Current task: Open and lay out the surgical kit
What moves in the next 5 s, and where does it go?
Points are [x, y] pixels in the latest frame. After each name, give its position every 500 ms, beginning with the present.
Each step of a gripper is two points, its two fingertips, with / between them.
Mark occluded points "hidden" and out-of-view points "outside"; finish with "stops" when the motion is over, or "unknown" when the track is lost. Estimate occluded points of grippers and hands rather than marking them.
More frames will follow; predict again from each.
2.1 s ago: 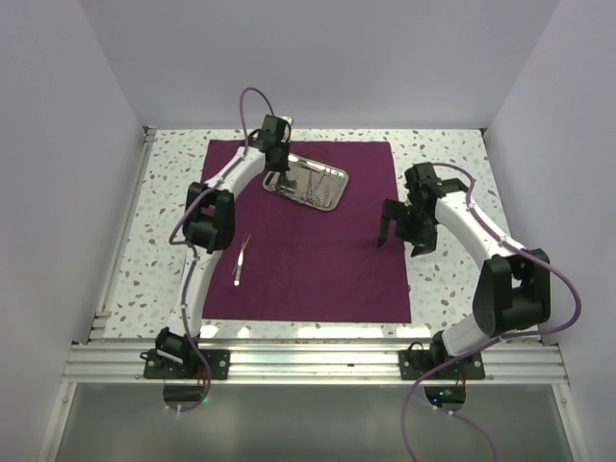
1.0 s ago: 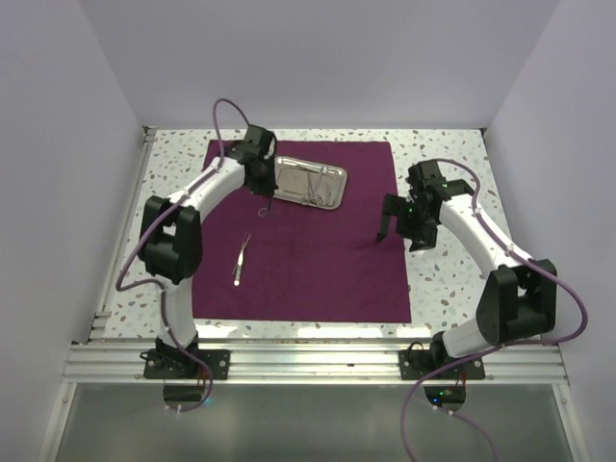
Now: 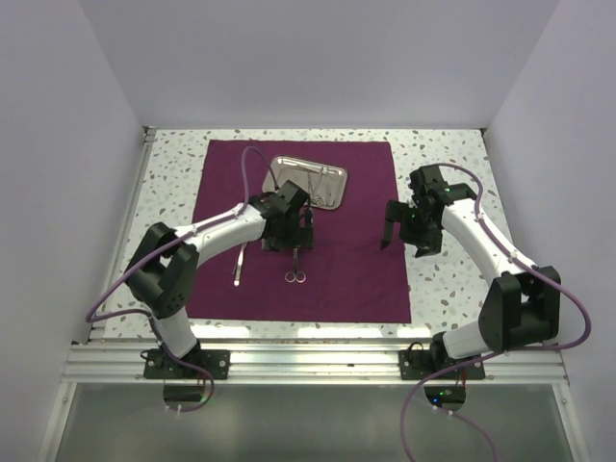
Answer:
ring-handled steel clamp: [310, 190] [310, 190] [310, 190] [307, 191] [303, 192] [299, 194] [287, 205] [280, 224] stops
robot's left gripper: [281, 249]/[310, 247] [295, 179]/[322, 178] [291, 181]/[315, 181] [291, 180]/[304, 181] [297, 184]/[298, 184] [296, 186]/[296, 186] [293, 186]/[293, 186] [287, 205]/[287, 205] [282, 219]/[303, 221] [270, 211]/[286, 212] [280, 215]/[284, 215]

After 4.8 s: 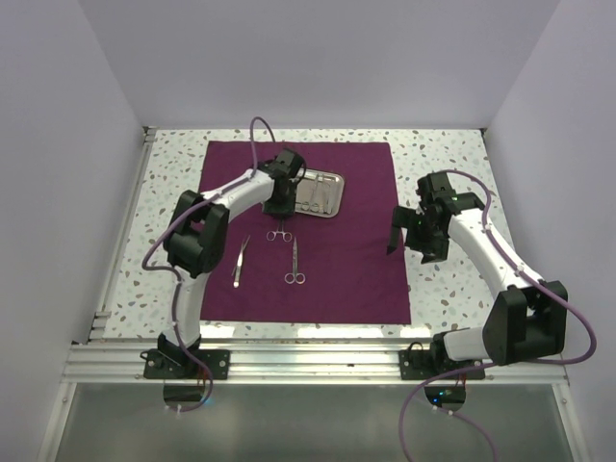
ring-handled steel clamp: [280, 224] [280, 221] [282, 230] [288, 247] [293, 263] stops
steel surgical scissors: [312, 196] [312, 196] [312, 196] [312, 196] [312, 196] [312, 196] [312, 196] [309, 196] [305, 195] [302, 195] [291, 206]
robot's left gripper: [274, 214]/[286, 216] [284, 212]/[284, 212] [286, 210]/[286, 210] [280, 241]/[310, 243] [299, 173]/[325, 176] [299, 184]/[318, 187] [304, 183]/[321, 187] [304, 180]/[309, 181] [306, 181]/[307, 181] [307, 184]/[308, 185] [298, 181]/[299, 181]

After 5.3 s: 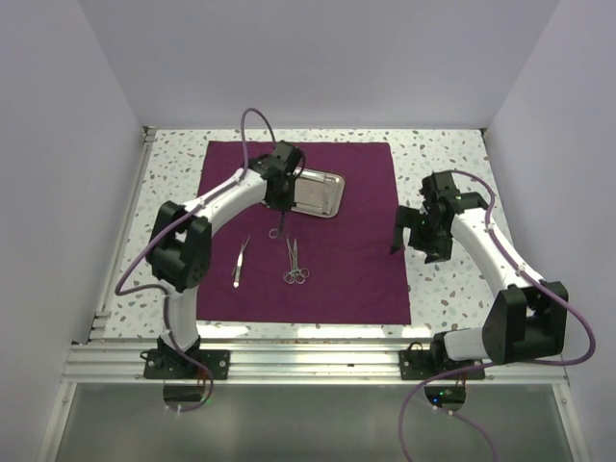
steel surgical scissors: [279, 222] [290, 262] stops
steel tweezers: [306, 176] [306, 176] [306, 176] [306, 176] [306, 176] [306, 176] [304, 178] [298, 183] [292, 187] [285, 178] [270, 193]
robot's left gripper: [286, 209]/[287, 209] [285, 238]/[304, 239] [289, 177]/[309, 175] [284, 179]/[303, 173] [282, 181]/[300, 173] [281, 178]/[297, 171] [275, 179]/[282, 175] [280, 175]/[280, 175] [283, 173]/[283, 173] [282, 146]/[282, 146] [267, 145]/[267, 145]

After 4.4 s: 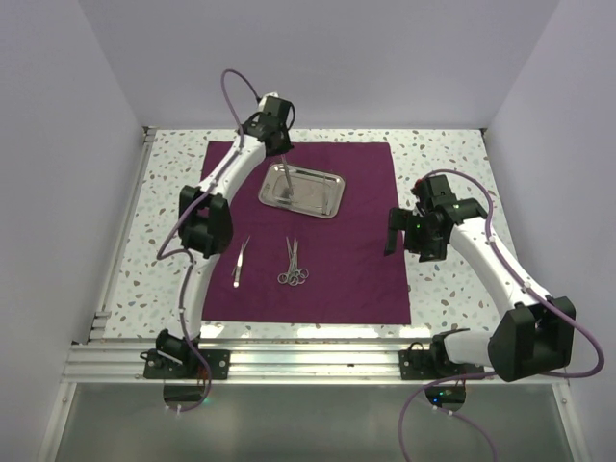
steel tweezers: [287, 176] [272, 191] [259, 204] [259, 205] [259, 205] [259, 205] [259, 205] [257, 204] hidden [226, 269] [218, 269]
robot's left gripper: [283, 150]/[283, 150] [270, 145]/[270, 145] [236, 166]/[236, 166] [236, 198]/[259, 196] [249, 199]/[264, 198] [247, 214]/[260, 214] [254, 210]/[263, 210] [257, 209]/[257, 209] [241, 215]/[241, 215] [219, 262]/[244, 261] [222, 242]/[255, 240]
robot's right gripper: [386, 253]/[419, 259] [385, 254]/[418, 260] [384, 254]/[416, 260] [382, 252]/[414, 258] [391, 250]/[425, 255] [394, 250]/[428, 256] [395, 249]/[429, 256] [394, 249]/[428, 255] [383, 225]/[415, 232] [350, 176]/[381, 184] [314, 184]/[342, 189]

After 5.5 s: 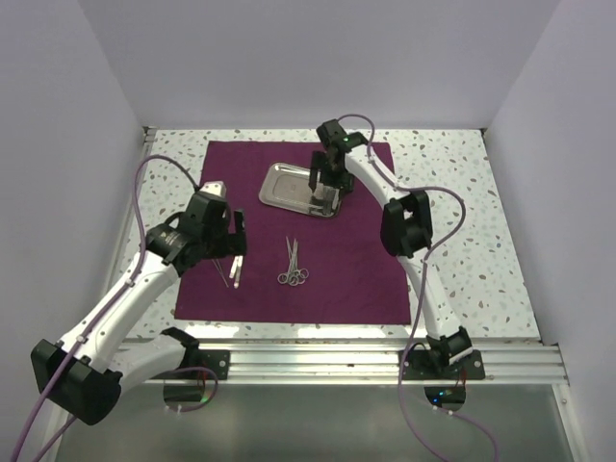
steel scalpel handle: [325, 195] [325, 197] [325, 197] [329, 196] [348, 227] [353, 271] [348, 271] stops
robot's left gripper: [207, 248]/[243, 245] [201, 251]/[237, 249] [203, 252]/[239, 250] [205, 252]/[240, 250] [210, 239]/[245, 237] [219, 224]/[254, 223] [215, 225]/[250, 223] [205, 234]/[241, 231] [197, 240]/[234, 236] [193, 245]/[230, 242] [192, 247]/[229, 245]
robot's right gripper: [314, 191]/[338, 194] [325, 197]/[326, 197] [326, 195]/[326, 195] [327, 177]/[327, 177] [352, 224]/[352, 224] [352, 264]/[353, 264] [320, 207]/[344, 207] [315, 178]/[334, 179] [314, 181]/[332, 182] [314, 177]/[327, 178] [322, 180]/[327, 180]

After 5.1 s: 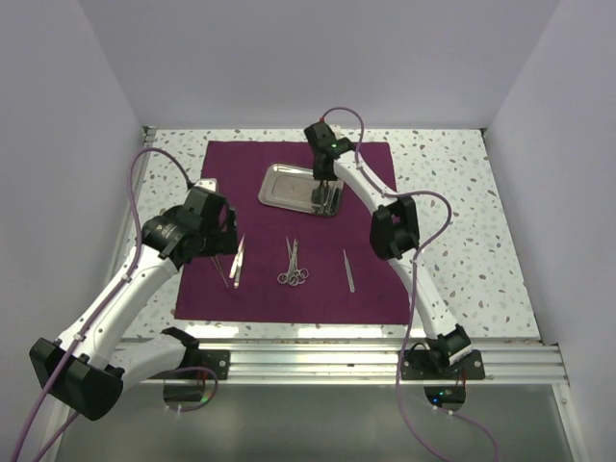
steel scalpel handle: [322, 194] [323, 195] [326, 197] [343, 204] [354, 247] [362, 277] [365, 283] stops
robot's left gripper: [192, 247]/[229, 245] [191, 250]/[228, 248] [197, 250]/[233, 248] [204, 245]/[240, 242] [216, 219]/[251, 218] [217, 217]/[252, 217] [203, 221]/[240, 219] [196, 232]/[233, 229] stops
robot's right gripper: [322, 181]/[327, 181] [324, 182]/[324, 182] [326, 181]/[326, 181] [340, 161]/[341, 161] [355, 233]/[355, 233] [333, 237]/[358, 236] [321, 168]/[343, 169] [323, 184]/[340, 185] [321, 182]/[336, 184] [327, 181]/[335, 182] [330, 186]/[330, 186]

